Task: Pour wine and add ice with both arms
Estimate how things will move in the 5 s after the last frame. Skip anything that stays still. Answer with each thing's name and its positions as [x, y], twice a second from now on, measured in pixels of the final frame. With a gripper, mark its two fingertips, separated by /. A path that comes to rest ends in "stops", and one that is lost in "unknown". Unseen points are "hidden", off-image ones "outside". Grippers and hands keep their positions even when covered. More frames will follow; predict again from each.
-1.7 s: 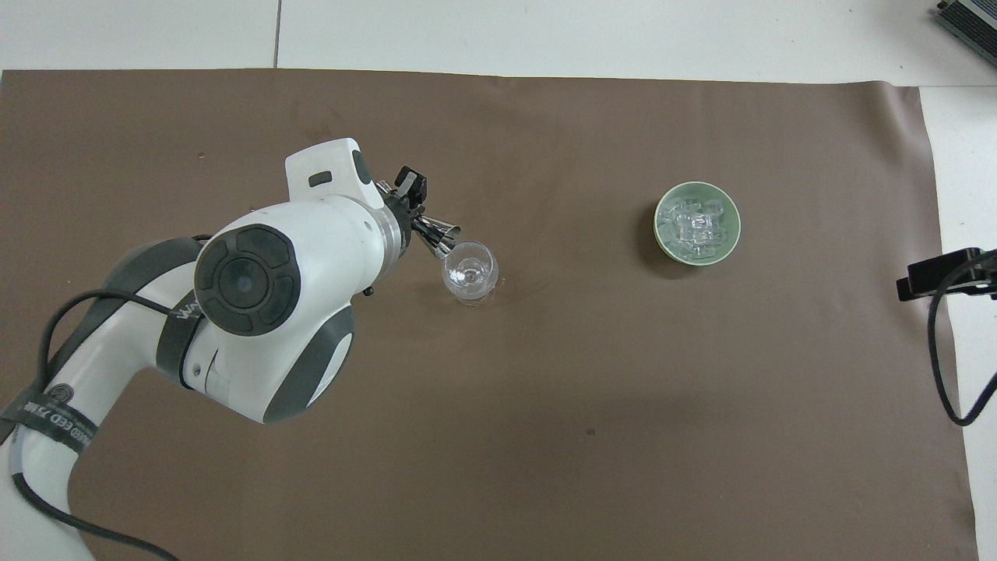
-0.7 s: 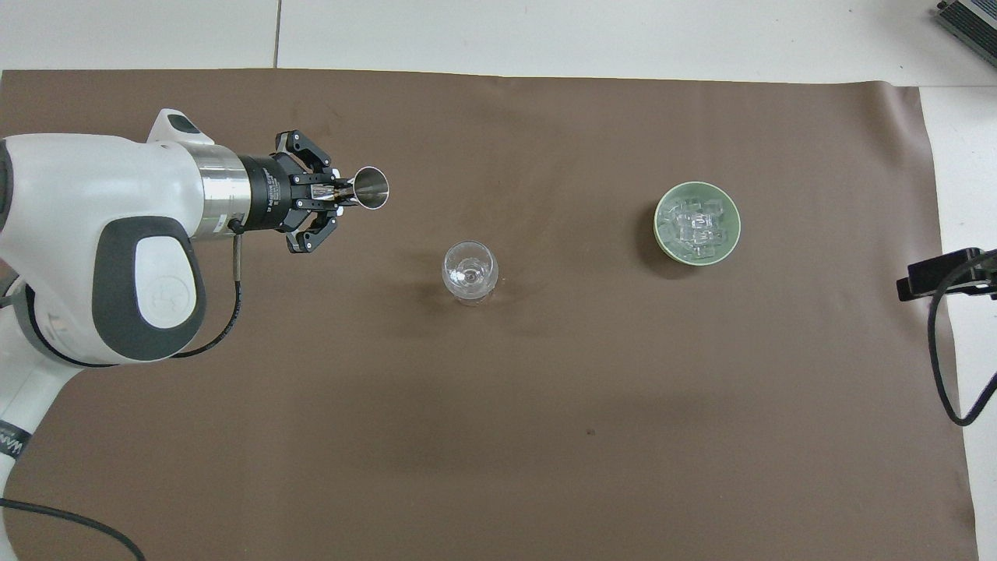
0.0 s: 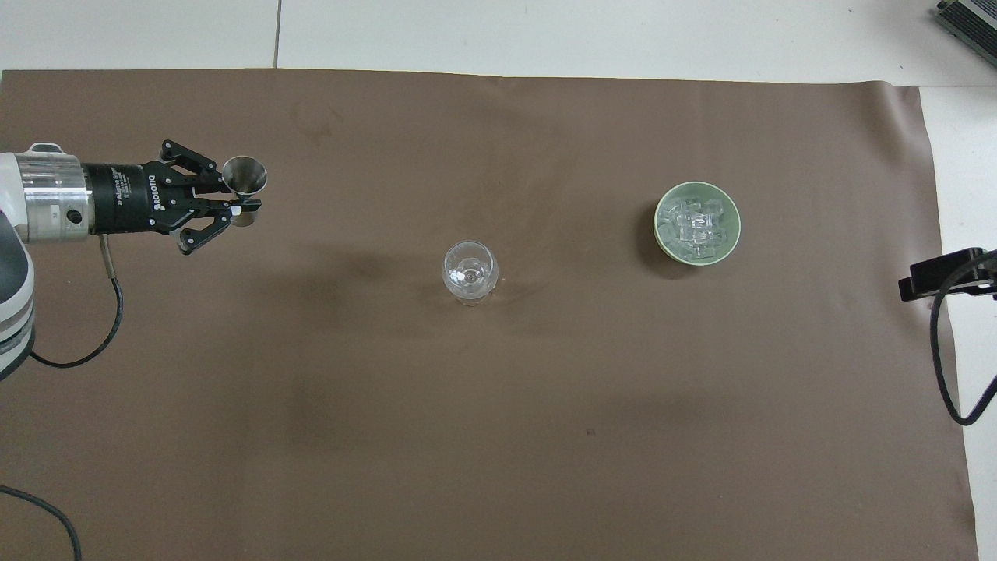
steel jigger: [245, 189] [217, 201] [205, 213] [208, 225] [209, 243] [210, 250] [212, 253] stops
robot's left gripper: [251, 186]/[255, 200] [221, 199]/[226, 212] [220, 205]/[225, 217] [218, 222]/[223, 233] [222, 235]/[226, 247] [223, 243]/[228, 254] [224, 244]/[228, 256] [226, 246]/[230, 257] [227, 247]/[232, 260] [222, 240]/[232, 267] [207, 231]/[227, 280]
robot's right gripper: [994, 288]/[907, 289] [995, 286]/[910, 287] [886, 250]/[810, 240] [781, 233]/[722, 223] [764, 225]/[707, 217] [732, 223]/[680, 216] [726, 223]/[684, 217] [720, 226]/[686, 221] [714, 225]/[691, 222] [711, 224]/[696, 222] [714, 216]/[700, 214]

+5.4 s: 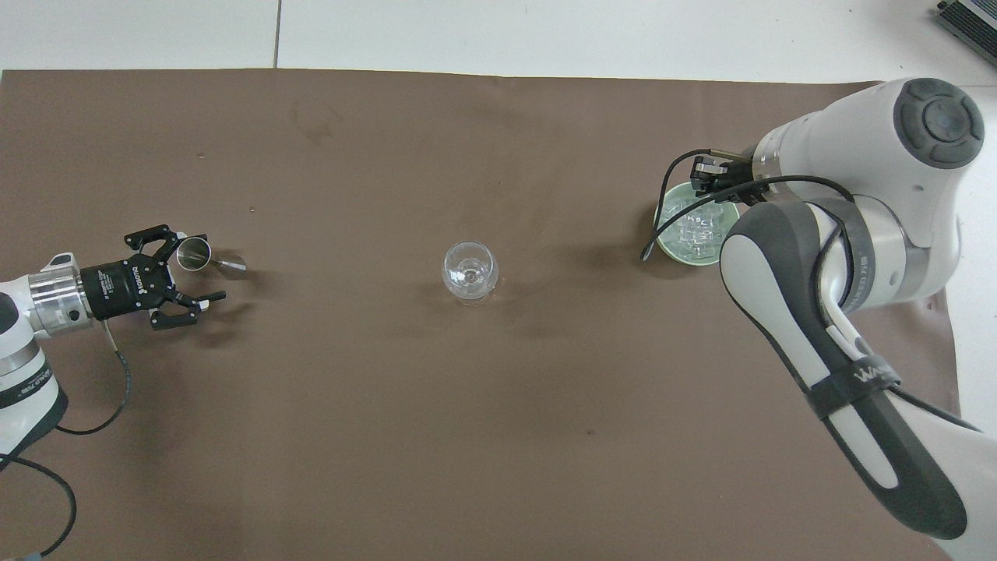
robot's left gripper: [205, 239]/[222, 289] [168, 243]/[179, 297] [112, 227]/[111, 288] [80, 221]/[53, 275] [56, 203]/[8, 249] [95, 200]/[26, 226] [135, 234]/[52, 238] [128, 255]/[43, 254] [111, 279]/[21, 277] stops
robot's right gripper: [714, 193]/[698, 189] [652, 189]/[637, 181] [578, 209]/[562, 202] [514, 240]/[497, 233] [493, 234]/[475, 226] [464, 244]/[447, 236] [474, 252]/[457, 244] [477, 258]/[460, 251] stops

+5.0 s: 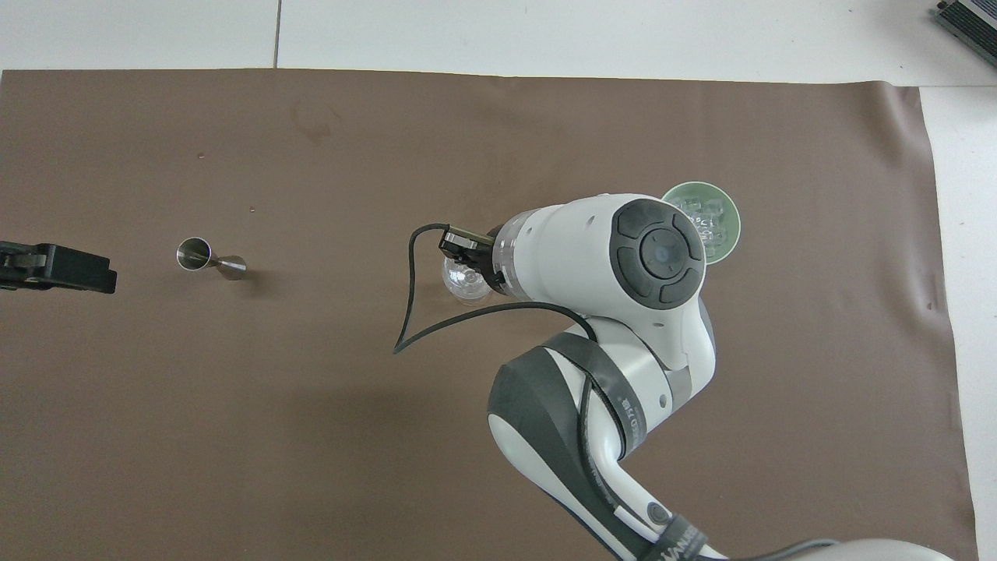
robot's right gripper: [478, 264]/[461, 256] [478, 263]/[461, 256] [482, 265]/[457, 254] [492, 265]/[465, 253] [604, 236]/[568, 228] [841, 261]/[785, 265] [900, 259]/[821, 263] outside/[924, 277] outside/[936, 286] outside/[943, 286] outside/[933, 284]

